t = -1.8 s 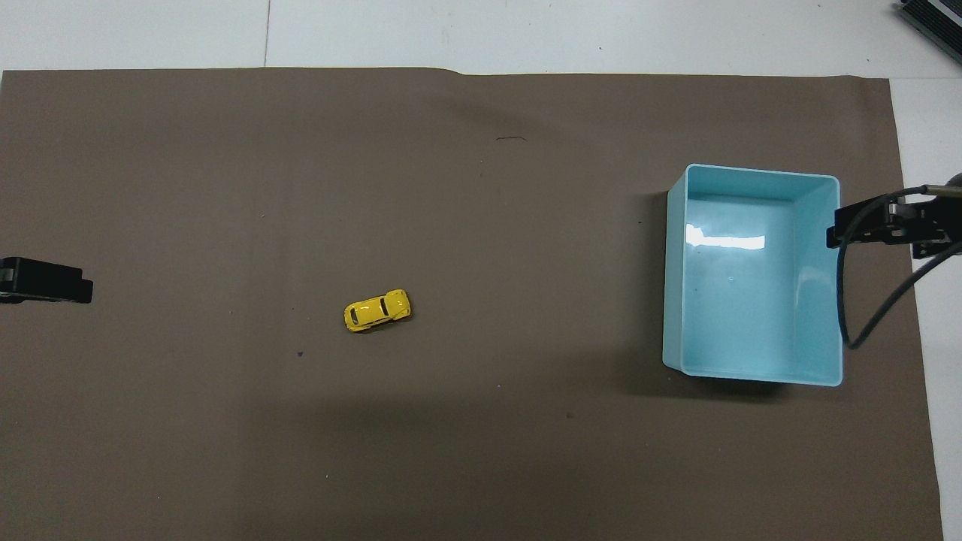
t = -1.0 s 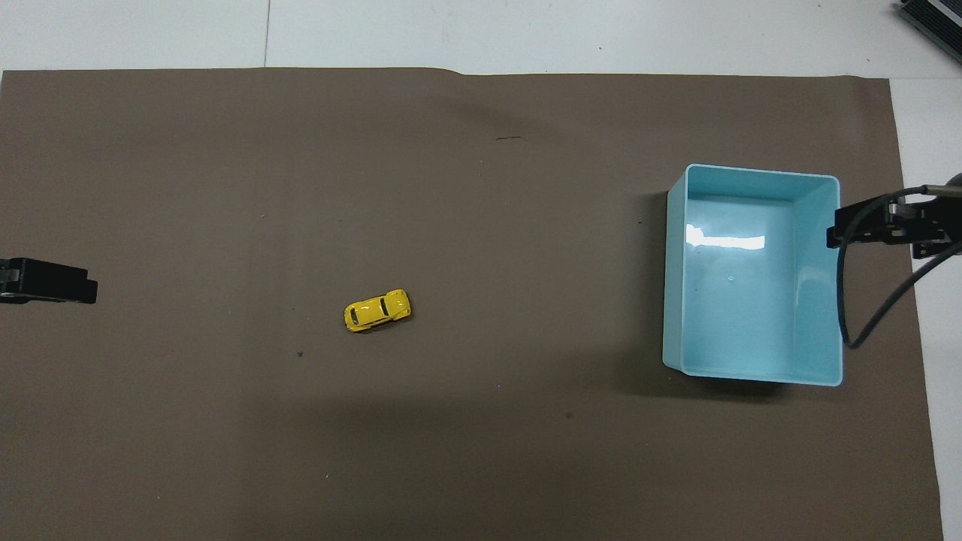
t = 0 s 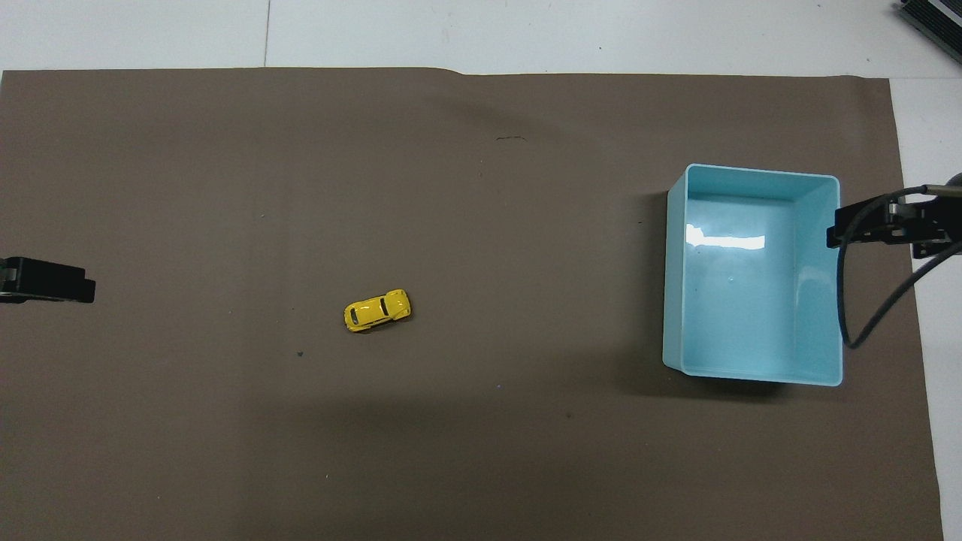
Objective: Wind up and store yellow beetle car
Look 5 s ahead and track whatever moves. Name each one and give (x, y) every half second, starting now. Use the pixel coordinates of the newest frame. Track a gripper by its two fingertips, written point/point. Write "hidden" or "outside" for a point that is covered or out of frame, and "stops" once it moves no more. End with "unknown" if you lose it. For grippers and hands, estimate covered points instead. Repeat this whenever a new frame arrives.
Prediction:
robot's left gripper: (82, 290)/outside (83, 290)/outside (83, 290)/outside (101, 303)/(11, 304) (101, 304)/(12, 322) (87, 278)/(17, 343) (80, 247)/(42, 328) (91, 241)/(77, 320) (105, 256)/(110, 331) (140, 254)/(156, 322) (243, 244)/(272, 302)

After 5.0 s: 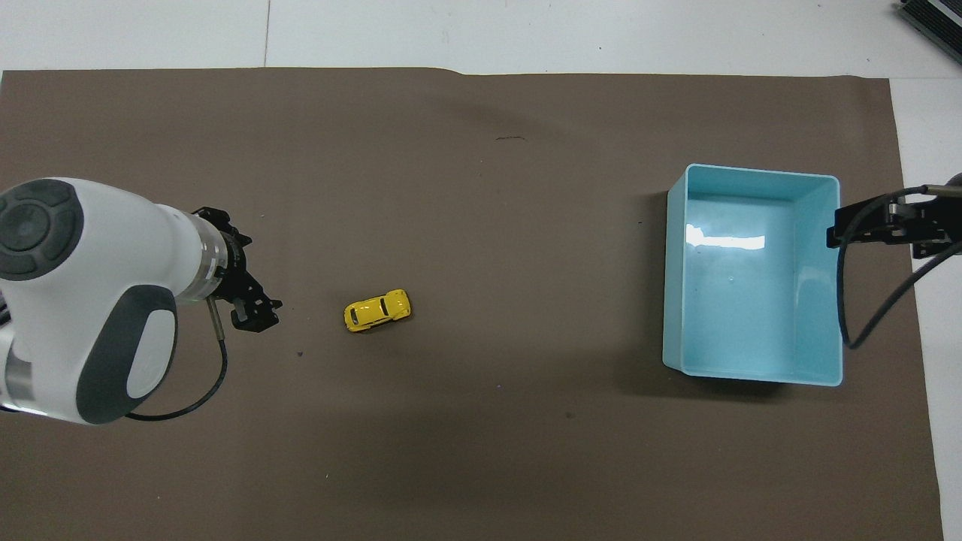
yellow beetle toy car: (377, 310) (377, 310) (377, 310) (377, 310) (377, 310) (378, 306) (379, 299) (376, 299) (364, 300) (344, 303) (320, 306)
robot's left gripper: (243, 244)/(271, 302) (323, 266)/(349, 317) (341, 270)/(367, 318) (352, 273)/(376, 321) (353, 276)/(377, 324) (361, 281)/(378, 316) (368, 287)/(377, 309) (366, 286)/(375, 309) (356, 287)/(365, 310) (333, 290)/(341, 313) (298, 295)/(308, 317)

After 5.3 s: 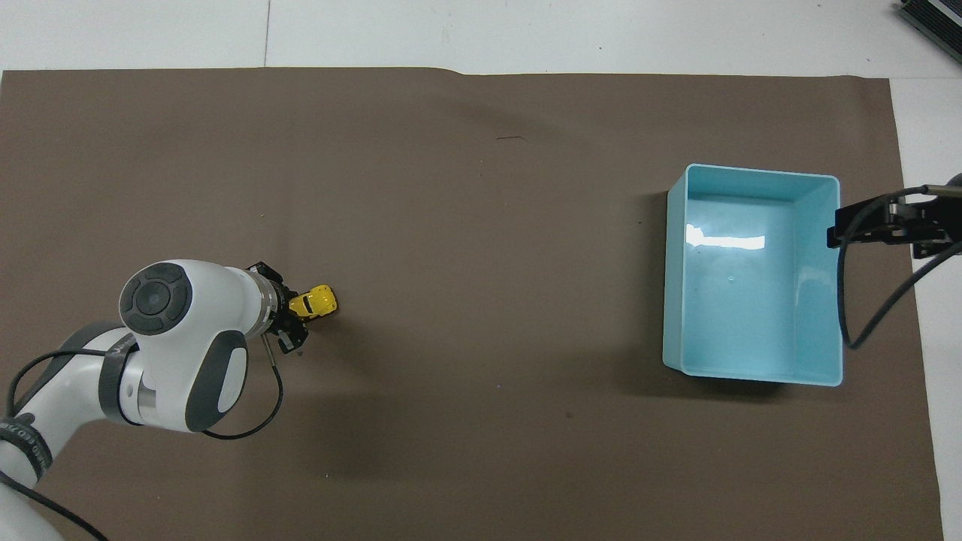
yellow beetle toy car: (305, 308) (308, 306) (350, 291) (501, 243) (634, 195) stops
robot's left gripper: (290, 296)/(301, 317) (276, 284)/(294, 319) (283, 251)/(302, 303) (307, 238)/(306, 296) (306, 226)/(305, 284) (304, 214)/(303, 272) (293, 195)/(280, 253) (239, 185)/(210, 243) (177, 158)/(144, 219) (172, 163)/(119, 209) (167, 200)/(96, 223)
robot's right gripper: (915, 248)/(834, 238) (915, 248)/(834, 238) (915, 248)/(834, 238) (915, 248)/(834, 238) (915, 248)/(834, 238) (915, 248)/(834, 238) (915, 248)/(834, 238) (915, 248)/(834, 238) (915, 248)/(834, 238) (913, 247)/(833, 238) (840, 224)/(769, 215)

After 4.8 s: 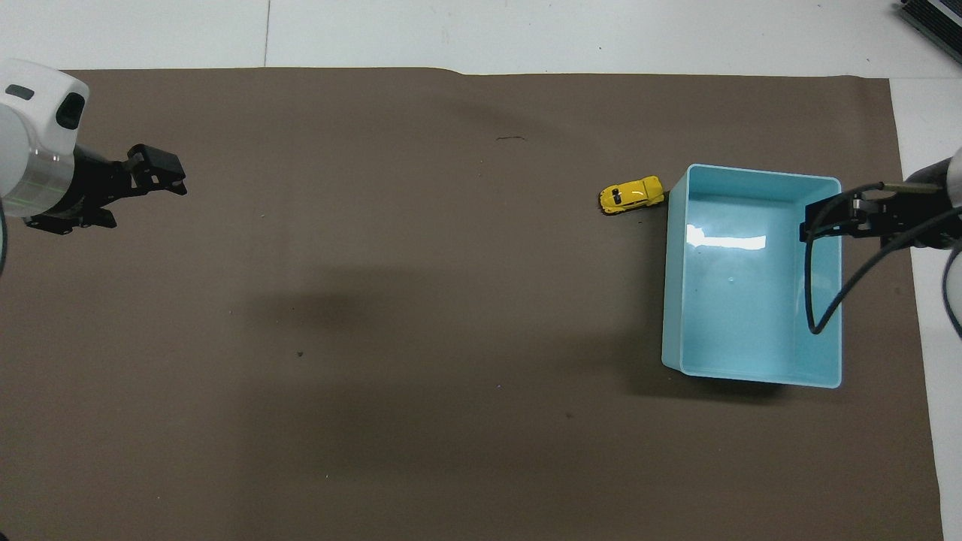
yellow beetle toy car: (633, 195) (633, 195) (633, 195) (633, 195) (633, 195) (633, 195) (632, 195) (624, 192) (646, 183) (679, 178) (729, 186)
robot's left gripper: (175, 186)/(109, 217) (147, 227)/(69, 241) (100, 266)/(11, 276) (88, 275)/outside (71, 283)/outside (71, 284)/outside (77, 289)/outside (77, 289)/outside (78, 288)/outside (77, 278)/outside (82, 276)/outside
robot's right gripper: (885, 242)/(808, 234) (787, 212)/(722, 195) (727, 212)/(671, 178) (678, 216)/(638, 169) (640, 219)/(623, 165) (637, 217)/(622, 168) (634, 207)/(624, 175) (626, 201)/(618, 178) (633, 197)/(622, 171) (689, 186)/(669, 162) (749, 184)/(722, 169)

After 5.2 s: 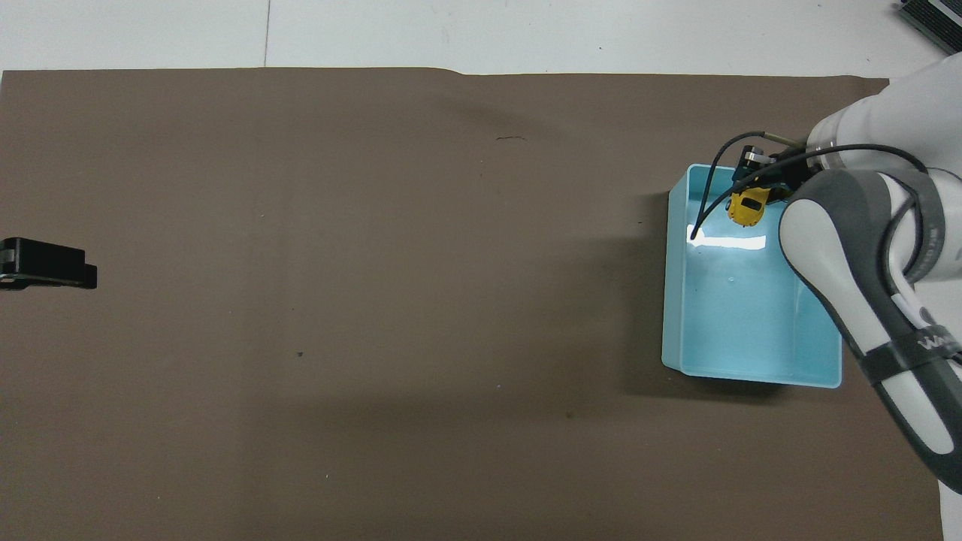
yellow beetle toy car: (753, 192) (739, 247) (735, 292) (727, 299) stops
robot's right gripper: (764, 195)/(737, 185) (749, 257)/(722, 256) (746, 297)/(721, 300) (776, 278)/(720, 285) (817, 244)/(755, 251) (860, 227)/(791, 228) (886, 220)/(812, 217) (891, 223)/(816, 218) (908, 236)/(829, 229) (918, 241)/(837, 234) (918, 241)/(836, 234)

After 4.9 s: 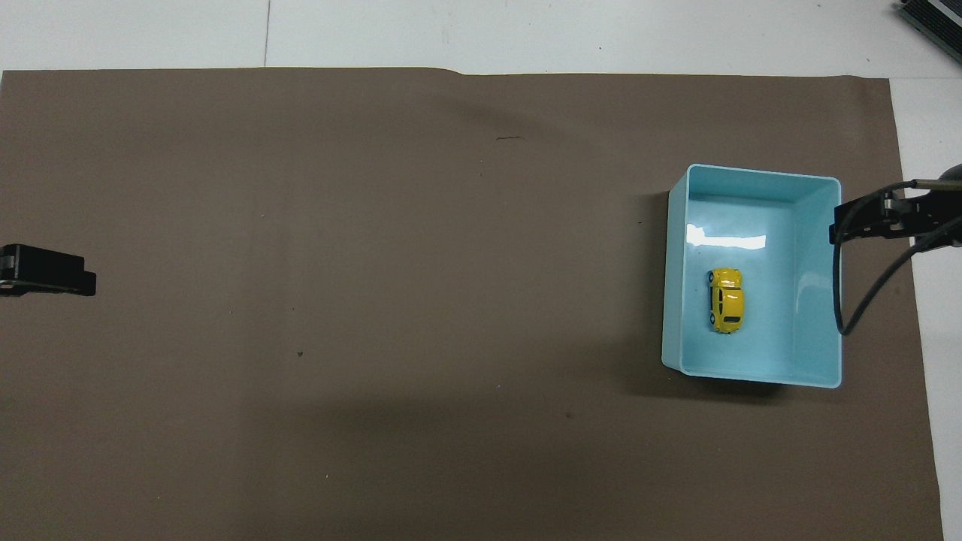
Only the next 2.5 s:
robot's right gripper: (918, 241)/(836, 234) (918, 241)/(836, 234) (918, 241)/(836, 234) (918, 241)/(836, 234) (925, 243)/(843, 235) (936, 273)/(848, 263)

